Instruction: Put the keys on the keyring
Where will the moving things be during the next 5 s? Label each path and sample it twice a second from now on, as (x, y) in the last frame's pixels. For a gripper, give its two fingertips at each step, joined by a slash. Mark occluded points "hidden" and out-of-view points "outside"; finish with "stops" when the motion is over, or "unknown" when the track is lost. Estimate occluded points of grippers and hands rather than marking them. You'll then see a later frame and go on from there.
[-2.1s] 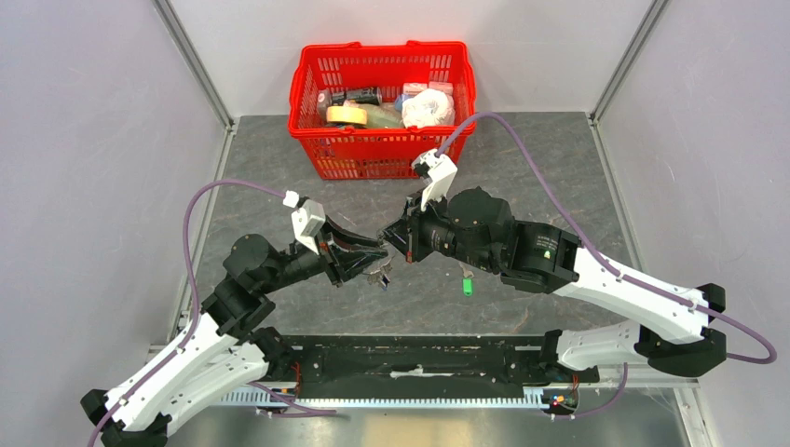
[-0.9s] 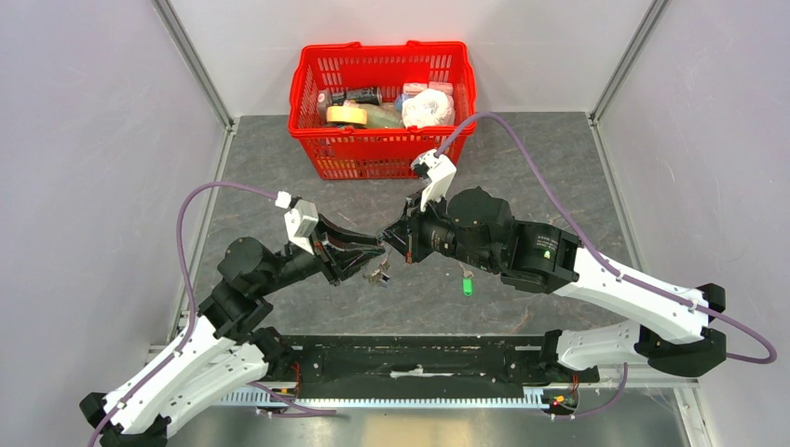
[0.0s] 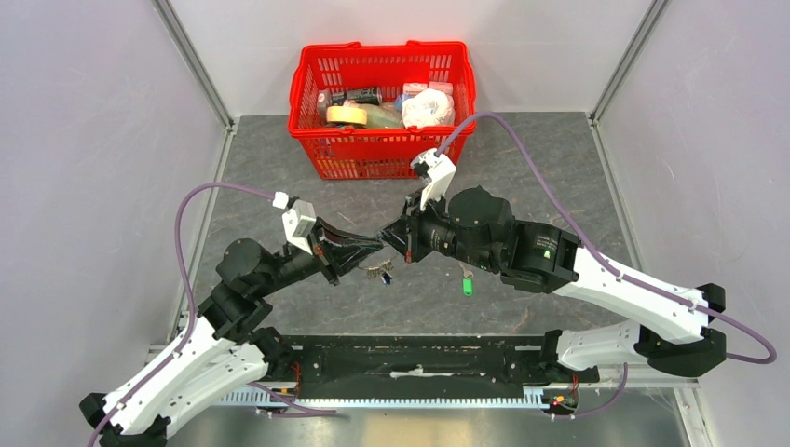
wire keyring with keys: (380, 263) (377, 262) (368, 254) (357, 247) stops
robot's left gripper: (382, 240)/(382, 240) (378, 237)/(378, 237) (370, 229)/(370, 229) (357, 221)/(357, 221) stops
robot's right gripper: (378, 230)/(378, 230) (376, 231)/(378, 230) (388, 230)/(396, 225) (415, 247)/(430, 240) (452, 261)/(465, 259) (470, 272)/(482, 271) (457, 270)/(474, 272) (453, 270)/(470, 273) (456, 273)/(472, 278) (462, 272)/(469, 274) (464, 272)/(467, 273)

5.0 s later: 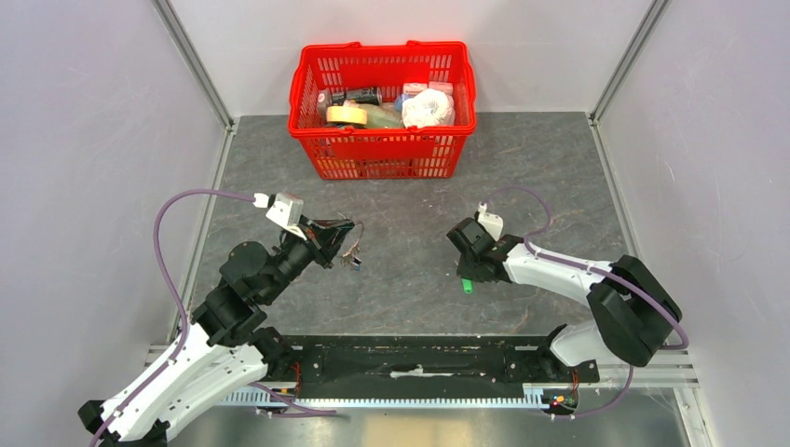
key with green tag: (467, 282) (445, 260) (449, 275) (456, 288) (456, 288) (455, 288) (453, 288) (453, 285) (453, 281) (453, 277) (439, 266)
robot's right gripper: (465, 272)/(468, 273) (447, 253)/(449, 253) (458, 286)/(460, 286) (461, 283)/(472, 284) (466, 288)/(476, 288) (457, 291)/(466, 288) (462, 290)/(471, 286) (458, 290)/(466, 286) (462, 292)/(464, 291) (459, 276)/(459, 276) (445, 266)/(445, 266)

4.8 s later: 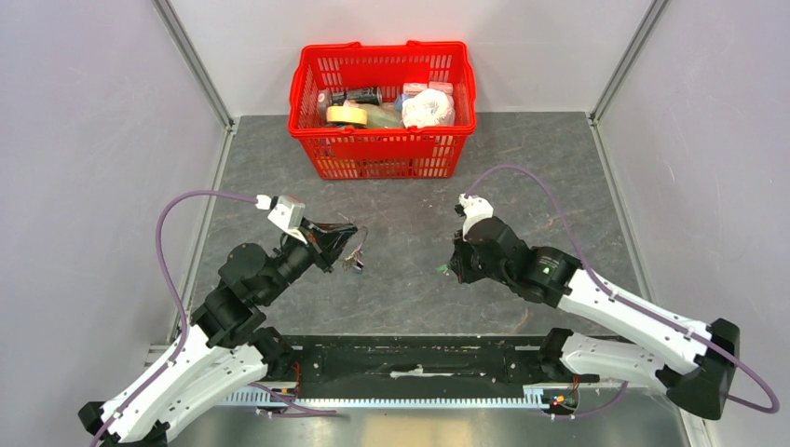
key with green tag: (446, 269) (429, 262) (405, 252) (391, 252) (375, 250) (371, 242) (368, 239) (367, 238) (367, 238) (367, 233) (369, 230)
robot's right gripper: (450, 264)/(450, 264) (432, 261)/(432, 261) (403, 241)/(403, 241) (387, 245)/(387, 245) (375, 247)/(375, 247) (371, 235)/(371, 235) (366, 233)/(366, 233) (365, 234)/(365, 234) (365, 233)/(365, 233) (364, 231)/(364, 231) (364, 227)/(364, 227)

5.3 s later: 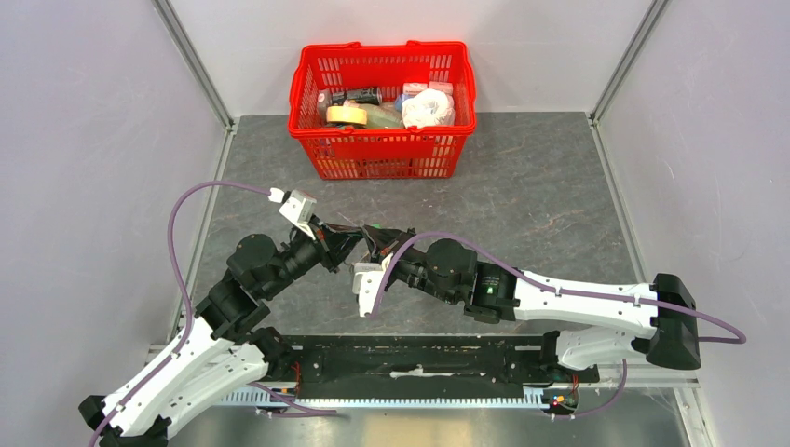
wire keyring with keys: (358, 254) (358, 254) (358, 252) (360, 256) (364, 264) (371, 267) (380, 274) (390, 276) (399, 277) (406, 279) (405, 284)
key with green tag: (372, 228) (366, 229) (366, 228) (368, 234) (372, 248) (379, 245) (391, 256) (402, 256) (412, 257) (419, 258) (417, 261)
robot's left gripper: (366, 231)/(366, 231) (366, 229)/(366, 229) (366, 226)/(366, 226) (370, 233)/(370, 233) (374, 240)/(374, 240) (376, 243)/(376, 243) (394, 252)/(394, 252) (406, 255)/(406, 255) (415, 253)/(415, 253) stops
robot's right gripper: (364, 226)/(364, 226) (364, 225)/(364, 225) (363, 221)/(363, 221) (364, 221)/(364, 221) (366, 220)/(366, 220) (398, 210)/(398, 210) (423, 236)/(434, 223) (433, 269)/(451, 251) (422, 285)/(439, 264) (414, 276)/(428, 258) (420, 271)/(420, 271)

